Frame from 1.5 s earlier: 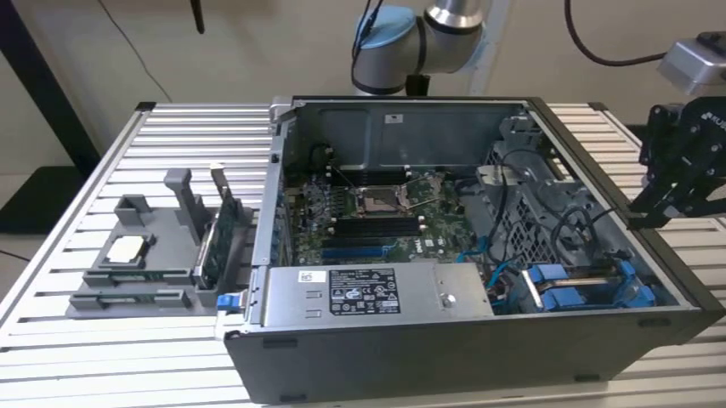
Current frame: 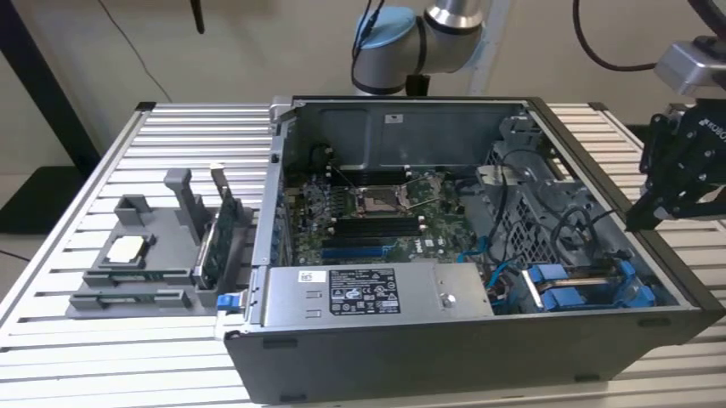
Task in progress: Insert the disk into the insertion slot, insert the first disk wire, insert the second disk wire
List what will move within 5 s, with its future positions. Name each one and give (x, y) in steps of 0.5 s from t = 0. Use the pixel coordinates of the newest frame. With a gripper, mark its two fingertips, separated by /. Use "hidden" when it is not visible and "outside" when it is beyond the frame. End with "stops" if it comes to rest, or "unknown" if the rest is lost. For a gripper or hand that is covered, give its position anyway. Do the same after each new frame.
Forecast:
black disk cable: (588, 226) (586, 224) (583, 222) (581, 220) (577, 218) (572, 216) (566, 215) (559, 214) (557, 215) stops
gripper: (636, 216)/(644, 228) (635, 219)/(640, 226) (636, 220)/(639, 225) (635, 216)/(638, 220) (625, 211)/(627, 215) (613, 207)/(615, 211) (600, 204)/(602, 208) (588, 203)/(590, 208) (581, 204)/(582, 208) stops

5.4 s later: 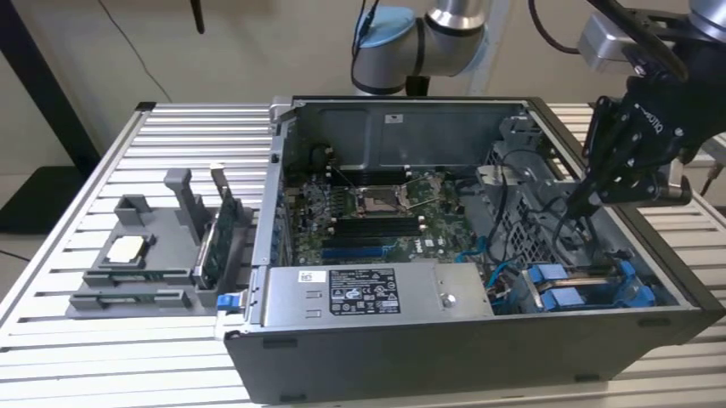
black disk cable: (551, 215) (550, 216) (550, 217) (549, 218) (548, 219) (550, 221) (552, 223) (556, 225) (559, 226) (562, 228) (565, 229)
gripper: (578, 207)/(580, 211) (577, 209)/(579, 213) (577, 211)/(579, 215) (577, 212)/(579, 216) (577, 212)/(578, 217) (578, 215)/(579, 219) (579, 218)/(581, 223) (581, 224)/(583, 228) (584, 229)/(586, 234) (587, 235)/(589, 239) (588, 240)/(590, 244)

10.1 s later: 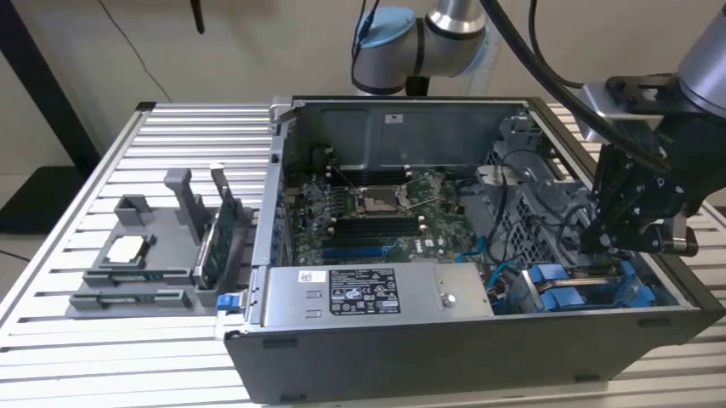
gripper: (591, 242)/(593, 247) (593, 243)/(595, 248) (593, 244)/(595, 249) (594, 246)/(596, 251) (596, 250)/(597, 255) (594, 253)/(596, 258) stops

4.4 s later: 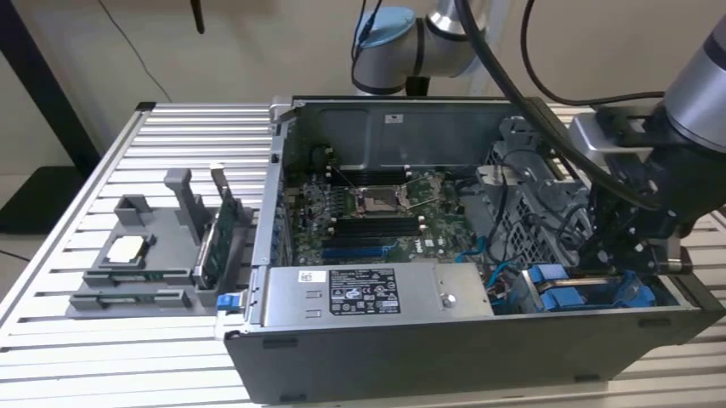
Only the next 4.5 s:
gripper: (591, 257)/(593, 262) (591, 257)/(593, 262) (592, 257)/(594, 262) (591, 258)/(593, 263) (589, 261)/(591, 266) (588, 257)/(593, 268) (591, 252)/(597, 263) (595, 247)/(600, 258) (599, 241)/(604, 253) (603, 237)/(608, 248)

